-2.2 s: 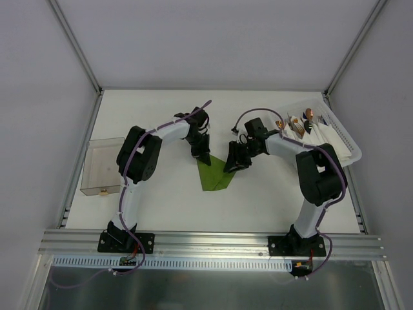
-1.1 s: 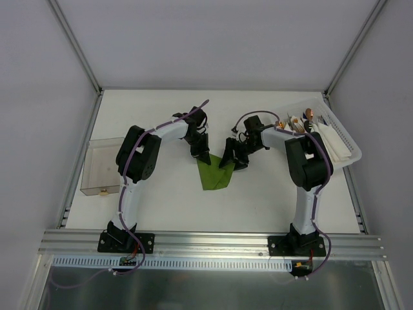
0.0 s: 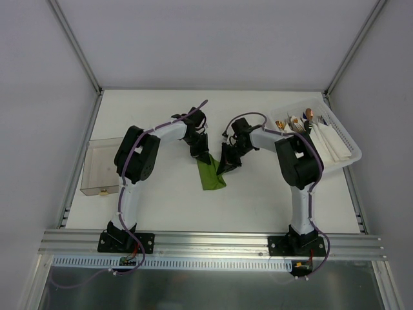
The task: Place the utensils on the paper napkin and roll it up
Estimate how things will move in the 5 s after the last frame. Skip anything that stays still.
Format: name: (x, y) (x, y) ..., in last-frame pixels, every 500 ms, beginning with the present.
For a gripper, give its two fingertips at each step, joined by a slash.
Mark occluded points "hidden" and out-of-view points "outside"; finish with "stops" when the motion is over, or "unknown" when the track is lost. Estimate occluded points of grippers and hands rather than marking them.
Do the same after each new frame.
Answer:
robot's left gripper: (209, 163)/(210, 163) (207, 161)/(208, 161) (201, 162)/(202, 162) (204, 162)/(205, 162) (206, 162)/(206, 162) (205, 162)/(205, 162) (205, 162)/(205, 162) (205, 162)/(205, 162) (205, 163)/(205, 162) (195, 158)/(196, 158) (196, 151)/(197, 150)
robot's right gripper: (218, 174)/(218, 174) (217, 174)/(217, 174) (217, 174)/(217, 174) (218, 173)/(218, 173) (219, 171)/(219, 171) (215, 166)/(216, 166) (210, 168)/(210, 168) (202, 167)/(202, 167) (202, 171)/(202, 171) (197, 172)/(202, 175) (191, 168)/(202, 176)

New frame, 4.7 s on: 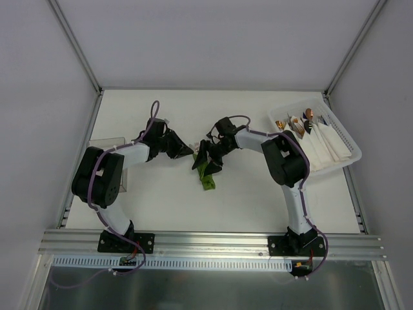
robot's left gripper: (193, 152)/(193, 151) (201, 153)/(202, 152) (204, 161)/(205, 161) (201, 166)/(202, 165) (200, 166)/(201, 165) (200, 166)/(201, 165) (200, 166)/(201, 166) (202, 157)/(203, 157) (201, 172)/(202, 171) (198, 180)/(199, 179) (198, 179)/(199, 179)
robot's right gripper: (193, 170)/(202, 176) (190, 167)/(202, 176) (190, 167)/(203, 176) (190, 168)/(203, 176) (202, 167)/(205, 169) (205, 176)/(206, 176) (206, 186)/(207, 186) stops

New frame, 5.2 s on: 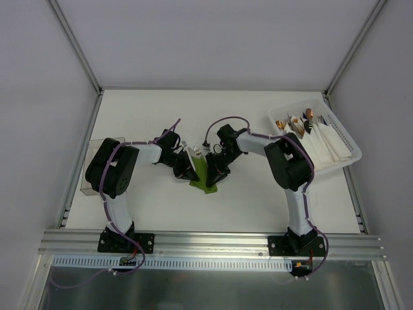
green paper napkin: (203, 176) (202, 176) (203, 176) (203, 176) (203, 176) (204, 176) (208, 171) (208, 172) (207, 172) (203, 167) (207, 158)
silver fork: (205, 169) (205, 169) (205, 169) (205, 169) (205, 169) (206, 169) (207, 165) (208, 166) (206, 163) (206, 160) (212, 150)
silver knife: (199, 169) (200, 169) (201, 169) (202, 169) (203, 169) (204, 169) (205, 165) (205, 166) (205, 163) (204, 160) (210, 150)
robot's left gripper: (198, 179)/(199, 179) (193, 170)/(197, 168) (191, 165)/(197, 162) (194, 169)/(199, 167) (196, 169)/(199, 167) (199, 167)/(199, 167) (199, 164)/(200, 164) (200, 163)/(200, 163) (202, 161)/(202, 161) (204, 158)/(205, 158) (209, 148)/(209, 148)
robot's right gripper: (207, 186)/(208, 186) (207, 187)/(209, 187) (208, 187)/(209, 187) (208, 187)/(209, 187) (208, 187)/(209, 187) (208, 187)/(209, 187) (210, 175)/(217, 176) (214, 167)/(221, 169) (208, 162)/(216, 165) (212, 162)/(216, 167) (216, 154)/(216, 153)

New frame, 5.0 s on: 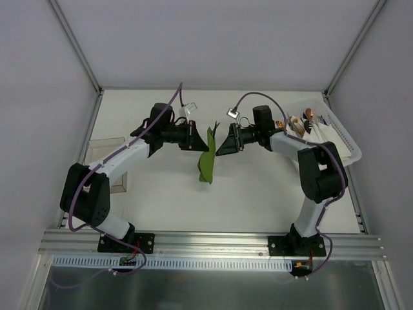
green paper napkin: (207, 158) (209, 156) (211, 154) (211, 157) (208, 155) (208, 150) (210, 149) (209, 147) (208, 144) (209, 141) (208, 140)
silver fork: (212, 150) (214, 148) (216, 146) (218, 147) (217, 144) (216, 140) (216, 140) (215, 137) (214, 134) stops
silver knife: (210, 150) (211, 148) (213, 146) (216, 146) (215, 142) (214, 139) (214, 138) (213, 136) (211, 133) stops
robot's left gripper: (209, 148)/(209, 148) (212, 143)/(212, 143) (213, 144)/(213, 144) (213, 145)/(213, 145) (205, 135)/(206, 135) (193, 134)/(202, 138) (199, 150)/(209, 154) (199, 150)/(209, 154) (199, 148)/(208, 150) (204, 147)/(212, 149) (208, 147)/(213, 148)
robot's right gripper: (216, 154)/(216, 153) (217, 153)/(216, 150) (215, 154)/(213, 148) (212, 152)/(211, 150) (209, 147)/(209, 147) (212, 139)/(213, 139) (212, 142)/(213, 142) (208, 139)/(209, 140) (207, 135)/(207, 136) stops

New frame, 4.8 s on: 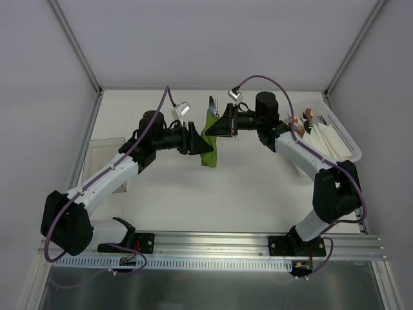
robot's left gripper: (207, 147)/(213, 148) (203, 145)/(209, 146) (185, 132)/(196, 135) (205, 148)/(209, 150) (205, 148)/(211, 149) (201, 144)/(208, 145) (198, 142)/(205, 143) (202, 143)/(207, 143) (204, 143)/(207, 142) stops
robot's right gripper: (205, 133)/(205, 133) (205, 132)/(205, 132) (212, 136)/(213, 137) (211, 137)/(211, 137) (207, 133)/(207, 134) (205, 132)/(206, 132) stops

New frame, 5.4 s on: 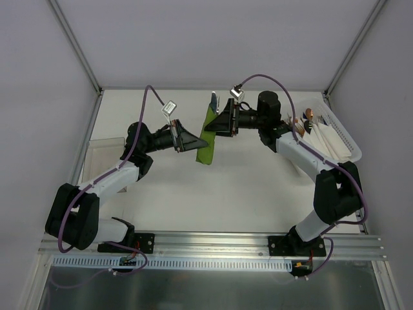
green paper napkin: (207, 136) (207, 132) (206, 128) (207, 125) (217, 122) (254, 118) (298, 123) (308, 139) (301, 150) (294, 153) (289, 154)
silver fork: (212, 128) (210, 125) (208, 120) (209, 118) (220, 115) (256, 111) (299, 117) (307, 134) (300, 145) (293, 147) (288, 148)
silver knife: (209, 127) (208, 123) (206, 118) (206, 117) (217, 113) (253, 110) (295, 118) (303, 134) (297, 146) (290, 148) (285, 149)
white basket of rolled cutlery: (315, 137) (315, 137) (315, 137) (315, 137) (315, 137) (315, 137) (315, 137) (314, 137) (313, 137) (310, 138) (307, 141)
robot's left gripper: (207, 143)/(207, 143) (206, 140)/(206, 140) (206, 135)/(206, 135) (206, 133)/(206, 133) (202, 135)/(204, 135) (197, 135)/(206, 138) (196, 142)/(207, 146) (196, 146)/(208, 149) (195, 150)/(207, 152) stops
robot's right gripper: (205, 128)/(208, 132) (206, 132)/(208, 136) (206, 135)/(206, 137) (207, 134)/(207, 134) (217, 126)/(217, 126) (256, 121)/(256, 121) (306, 133)/(307, 133) (314, 147)/(314, 146) (305, 157)/(305, 156) (297, 160)/(297, 160) (293, 160)/(293, 160)

